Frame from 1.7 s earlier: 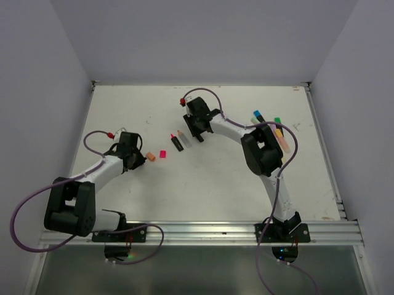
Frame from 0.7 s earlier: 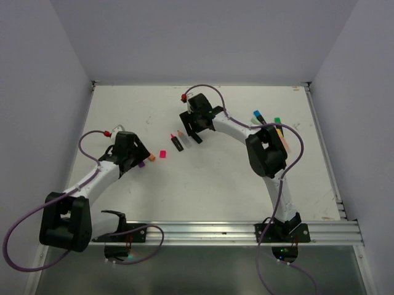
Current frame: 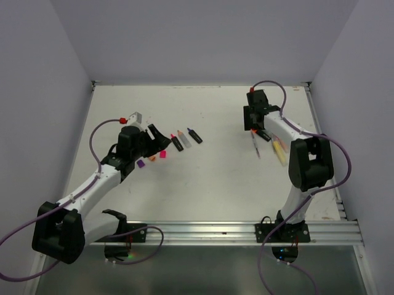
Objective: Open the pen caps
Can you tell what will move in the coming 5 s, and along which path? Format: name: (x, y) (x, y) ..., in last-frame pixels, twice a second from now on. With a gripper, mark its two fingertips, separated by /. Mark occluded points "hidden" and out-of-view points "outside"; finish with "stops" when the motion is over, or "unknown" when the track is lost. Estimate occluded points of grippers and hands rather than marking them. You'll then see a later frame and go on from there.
black highlighter with orange tip: (262, 135) (262, 135) (262, 134) (262, 134) (261, 133) (260, 133) (258, 137) (241, 139) (219, 145) (205, 149) (202, 150)
bright orange cap: (254, 129) hidden hidden hidden hidden hidden hidden hidden hidden (197, 141) (196, 141)
robot's left gripper: (158, 146)/(169, 140) (164, 143)/(176, 139) (166, 143)/(177, 139) (166, 143)/(178, 139) (167, 143)/(178, 139) (167, 141)/(178, 137) (169, 142)/(180, 138) (179, 143)/(189, 139) (189, 138)/(198, 134) (193, 141)/(202, 137) (200, 138)/(201, 137)
robot's right gripper: (251, 128)/(264, 127) (256, 135)/(268, 134) (258, 137)/(269, 136) (258, 134)/(268, 133) (257, 134)/(264, 134) (257, 135)/(262, 135) (258, 139)/(263, 139) (239, 140)/(244, 139) (210, 148)/(215, 146) (202, 151)/(206, 149) (199, 151)/(203, 149)

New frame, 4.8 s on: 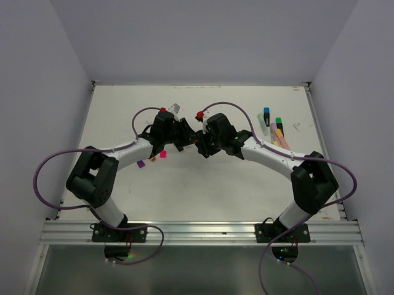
purple cap: (140, 163) (140, 163) (140, 163) hidden hidden (140, 163) (140, 163) (140, 163) (141, 163) (143, 162) (147, 158)
bright orange cap: (196, 141) hidden (195, 144) hidden (195, 139) (184, 127) (170, 112) hidden hidden (138, 168) (142, 162)
robot's left gripper: (196, 140)/(200, 138) (199, 139)/(201, 139) (196, 142)/(197, 142) (197, 139)/(198, 138) (197, 136)/(198, 135) (191, 128)/(192, 127) (167, 112)/(169, 111) (140, 135)/(142, 134) (132, 163)/(134, 162) (135, 167)/(137, 166) (142, 158)/(143, 157)
robot's right gripper: (199, 151)/(204, 149) (197, 151)/(203, 148) (197, 150)/(202, 148) (192, 155)/(199, 151) (194, 155)/(198, 152) (190, 147)/(195, 144) (200, 157)/(204, 155) (215, 135)/(219, 133) (211, 133)/(215, 132) (210, 133)/(213, 131) (207, 133)/(211, 131)

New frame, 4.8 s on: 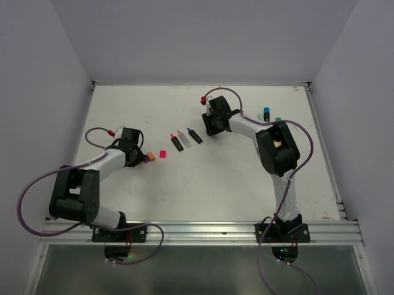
pale green highlighter: (263, 125) (263, 125) (263, 125) hidden (263, 125) (263, 125) (263, 125) (263, 125) (261, 124) (219, 125) (200, 134)
pale green cap: (260, 117) (260, 117) (260, 117) hidden (260, 117) hidden hidden hidden hidden (201, 116) (195, 125)
robot's left gripper: (139, 161)/(141, 160) (141, 159)/(143, 157) (139, 160)/(146, 154) (132, 166)/(146, 157) (134, 150)/(151, 140) (159, 144)/(175, 138) (162, 141)/(178, 135) (162, 142)/(178, 136) (166, 138)/(180, 134) (179, 131)/(190, 126) (181, 129)/(192, 123)
robot's right gripper: (208, 133)/(212, 132) (206, 134)/(210, 132) (202, 134)/(208, 131) (200, 133)/(208, 130) (227, 112)/(238, 111) (250, 125)/(260, 124) (258, 127)/(268, 127) (262, 129)/(268, 129) (258, 129)/(261, 129) (220, 122)/(223, 121) (203, 146)/(206, 145)

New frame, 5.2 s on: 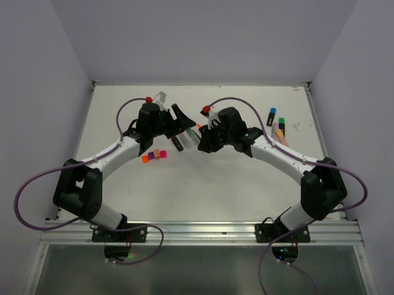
pale green highlighter: (196, 140) (196, 138) (196, 138) (196, 137) (194, 134) (195, 136) (198, 147) (202, 158) (201, 163) (195, 162) (192, 162)
pale green cap: (190, 132) (191, 131) (191, 130) (191, 130) (190, 126) (188, 129) (181, 141) (173, 153) (171, 166) (173, 176) (174, 175)
robot's left gripper: (184, 129)/(195, 123) (188, 129)/(195, 126) (194, 128)/(197, 126) (194, 128)/(196, 126) (189, 120)/(192, 119) (189, 122)/(192, 120) (162, 92)/(165, 90) (168, 139)/(172, 138) (170, 167)/(173, 166) (172, 173)/(175, 172) (172, 172)/(176, 171)
robot's right gripper: (199, 147)/(202, 146) (198, 145)/(201, 144) (198, 145)/(201, 143) (197, 142)/(197, 142) (192, 138)/(193, 138) (192, 140)/(193, 140) (199, 177)/(200, 176) (203, 169)/(204, 169) (198, 165)/(199, 165) (195, 164)/(196, 164) (190, 165)/(191, 164)

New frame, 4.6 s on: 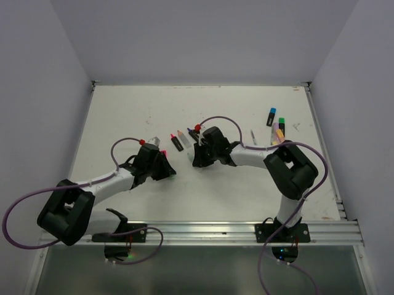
pale green cap: (172, 176) (175, 174) (177, 171) stops
black highlighter with blue tip: (271, 118) (271, 118) (271, 118) (271, 118) (271, 118) (271, 118) (271, 118) (271, 118) (269, 119) (249, 117) (218, 133)
blue cap: (273, 111) (273, 111) (273, 111) (273, 111) hidden hidden hidden hidden hidden hidden (210, 124)
robot's left gripper: (171, 173)/(175, 172) (173, 171)/(176, 170) (172, 171)/(179, 168) (166, 171)/(175, 168) (169, 156)/(177, 153) (171, 159)/(180, 158) (173, 157)/(182, 156) (173, 158)/(183, 157) (173, 158)/(183, 157) (188, 140)/(196, 139) (192, 134)/(199, 132)
robot's right gripper: (194, 164)/(195, 164) (190, 165)/(191, 164) (189, 165)/(192, 164) (191, 163)/(198, 160) (246, 109)/(254, 111) (260, 112)/(268, 113) (265, 112)/(273, 114) (268, 117)/(276, 118) (269, 116)/(273, 116) (248, 114)/(251, 114) (213, 133)/(216, 132)

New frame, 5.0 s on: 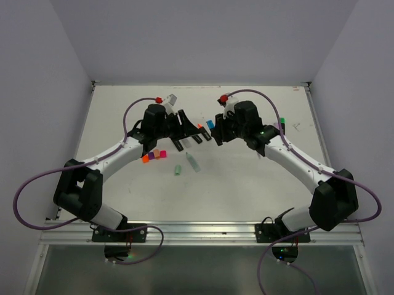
black highlighter with blue tip: (215, 135) (207, 143) (204, 142) (203, 142) (201, 142) (198, 140) (208, 166) (208, 162) (206, 160) (203, 159) (202, 159)
blue cap: (210, 124) (200, 133) (198, 132) hidden hidden (192, 131) hidden hidden hidden hidden (171, 176)
robot's left gripper: (192, 133)/(199, 131) (196, 131)/(202, 128) (198, 129)/(201, 128) (201, 129)/(201, 129) (199, 130)/(199, 130) (192, 126)/(192, 125) (172, 97)/(172, 97) (169, 140)/(170, 140) (166, 171)/(167, 170) (167, 175)/(170, 173) (165, 173)/(174, 170)
robot's right gripper: (212, 134)/(216, 132) (203, 142)/(207, 140) (200, 140)/(203, 138) (199, 140)/(204, 137) (196, 141)/(199, 140) (192, 139)/(195, 137) (202, 166)/(206, 164) (204, 161)/(208, 159) (200, 158)/(204, 156) (199, 157)/(203, 155) (198, 157)/(206, 153)

